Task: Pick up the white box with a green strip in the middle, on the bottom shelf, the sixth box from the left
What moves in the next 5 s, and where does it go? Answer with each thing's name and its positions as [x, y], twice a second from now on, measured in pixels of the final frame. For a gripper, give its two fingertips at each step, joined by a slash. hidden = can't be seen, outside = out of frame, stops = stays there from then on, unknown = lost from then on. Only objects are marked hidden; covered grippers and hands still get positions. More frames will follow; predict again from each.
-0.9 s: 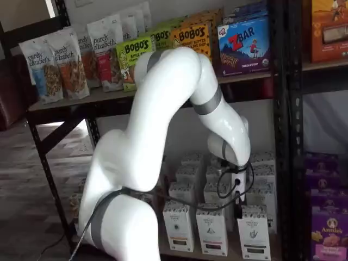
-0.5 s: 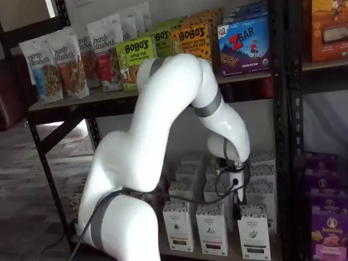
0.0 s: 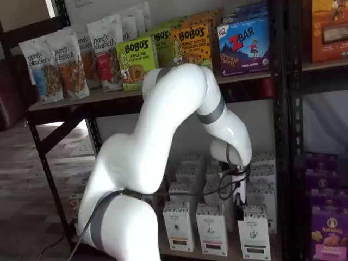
white box with green strip: [254, 233] [254, 233] [254, 233] [254, 233] [254, 233] [254, 233] [251, 232] [246, 232] [240, 231] [228, 226] [215, 219]
gripper: [240, 216]/[241, 199] [243, 218]/[244, 201] [245, 223]/[246, 206] [246, 225]/[247, 208] [246, 224]/[247, 211] [246, 223]/[247, 212] [246, 223]/[246, 212] [243, 224]/[244, 214] [232, 221]/[233, 210] [220, 214]/[221, 203] [207, 206]/[209, 195]

